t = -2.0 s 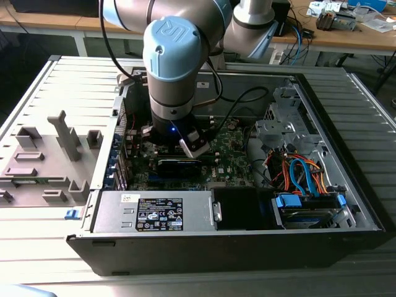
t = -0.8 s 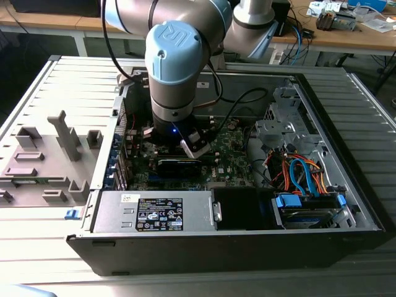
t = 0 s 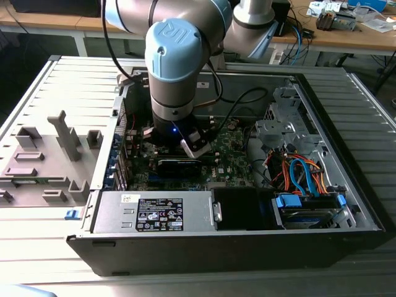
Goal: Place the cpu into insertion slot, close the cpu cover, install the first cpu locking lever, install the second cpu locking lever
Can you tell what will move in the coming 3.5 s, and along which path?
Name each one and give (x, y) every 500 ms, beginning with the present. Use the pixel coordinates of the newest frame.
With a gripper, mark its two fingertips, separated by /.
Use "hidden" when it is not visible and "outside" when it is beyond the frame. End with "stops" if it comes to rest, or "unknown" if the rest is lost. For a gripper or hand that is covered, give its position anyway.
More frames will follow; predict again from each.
gripper: (173, 151)/(173, 151) (173, 150)/(173, 150) (177, 149)/(177, 149) (181, 147)/(181, 147) (186, 143)/(186, 143) (189, 141)/(189, 141) (190, 136)/(190, 136) (190, 133)/(190, 133)

